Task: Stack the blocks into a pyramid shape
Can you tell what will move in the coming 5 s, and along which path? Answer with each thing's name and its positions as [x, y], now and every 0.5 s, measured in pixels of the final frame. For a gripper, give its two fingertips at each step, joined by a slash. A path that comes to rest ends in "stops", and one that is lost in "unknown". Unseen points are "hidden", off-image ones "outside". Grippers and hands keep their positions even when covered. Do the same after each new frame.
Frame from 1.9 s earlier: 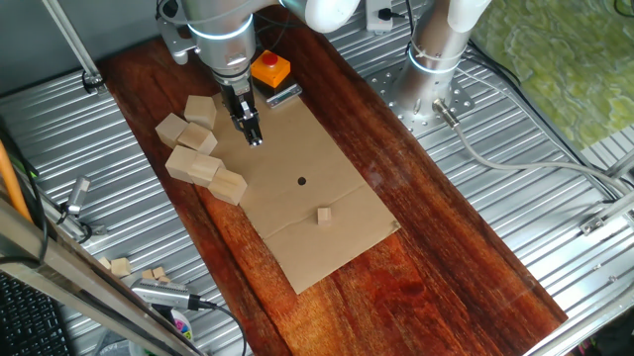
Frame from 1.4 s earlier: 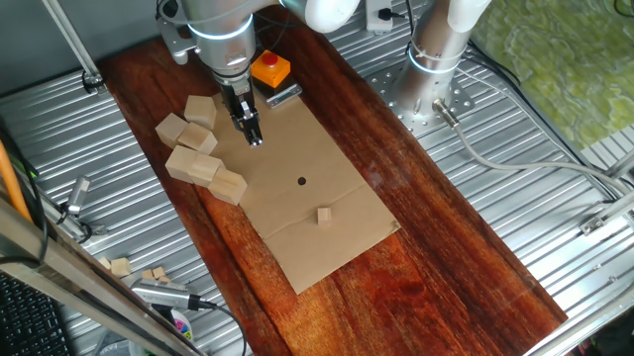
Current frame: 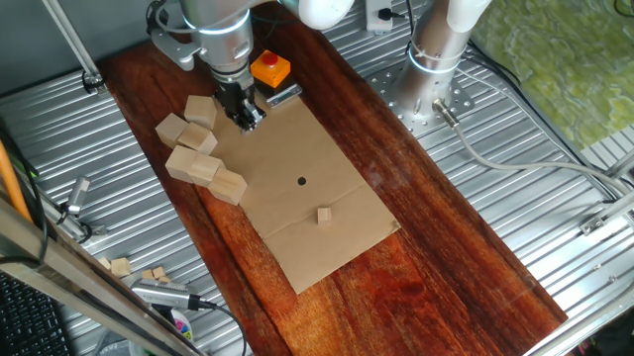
gripper: [247, 133]/[244, 130] [244, 128]/[244, 128] [234, 113]/[233, 112] [221, 108]/[212, 105] [228, 112]/[199, 99] [225, 113]/[202, 100] [219, 111]/[206, 105] [213, 108]/[213, 108] [213, 107]/[213, 107] [212, 105]/[212, 105] [207, 104]/[198, 101]

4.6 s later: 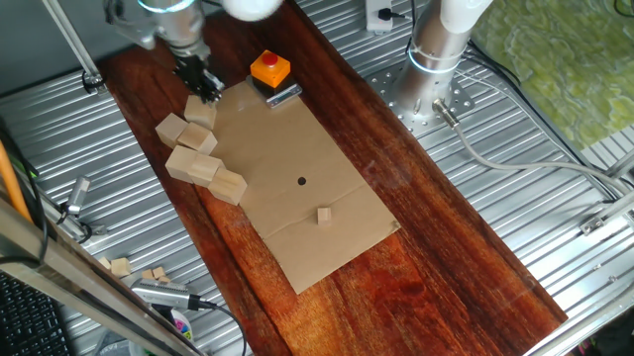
large wooden cube: [200, 113] [200, 113] [200, 113] [200, 113] [200, 113] [202, 114] [199, 109] [199, 102] [212, 98] [219, 101] [220, 102]
gripper: [211, 104]/[210, 104] [208, 105]/[197, 101] [214, 109]/[190, 100] [216, 109]/[182, 98] [215, 114]/[187, 106] [214, 115]/[188, 107] [208, 112]/[189, 103] [207, 102]/[189, 92] [219, 100]/[203, 87] [226, 104]/[210, 90] [225, 104]/[210, 89]

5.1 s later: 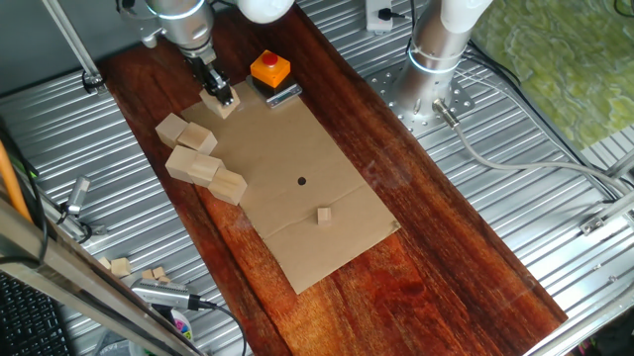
large wooden cube: [220, 102] [220, 101] [220, 101] [232, 108] [247, 117] [255, 123] [255, 124] [255, 127] [256, 131] stops
gripper: [225, 104]/[211, 89] [224, 105]/[210, 89] [226, 104]/[211, 89] [233, 108]/[219, 93] [252, 120]/[240, 103] [256, 128]/[247, 111] [257, 128]/[248, 110] [257, 132]/[248, 115] [258, 136]/[250, 119] stops

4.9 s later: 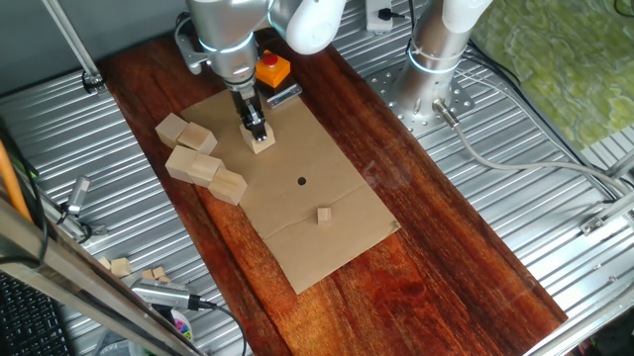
gripper: [260, 140]/[251, 124] [260, 141]/[251, 124] [260, 141]/[252, 124] [261, 141]/[251, 124] [261, 142]/[251, 124] [262, 142]/[248, 120] [259, 135]/[246, 112] [257, 130]/[244, 106] [238, 118]/[232, 110] [206, 113]/[206, 113] [193, 120]/[193, 120]

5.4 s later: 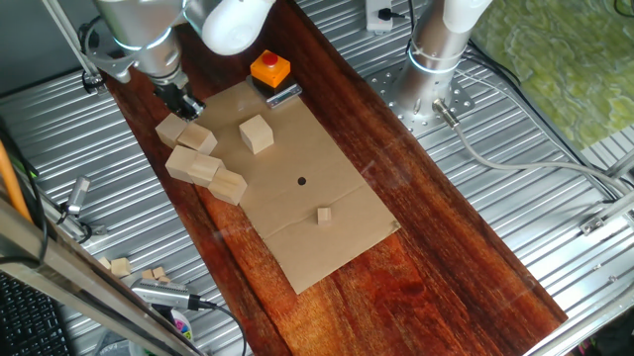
gripper: [191, 120]/[191, 120] [193, 121]/[187, 118] [191, 117]/[183, 116] [187, 115]/[172, 118] [190, 112]/[162, 122] [192, 109]/[153, 123] stops

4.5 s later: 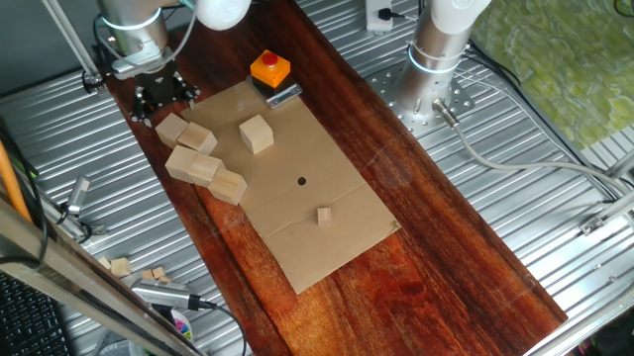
gripper: [190, 108]/[152, 125] [191, 108]/[153, 124] [191, 108]/[153, 125] [190, 108]/[152, 125] [189, 107]/[153, 126] [185, 113]/[150, 131] [185, 120]/[150, 138] [187, 125]/[152, 142] [188, 127]/[155, 144] [185, 131]/[159, 143] [183, 131]/[162, 140]

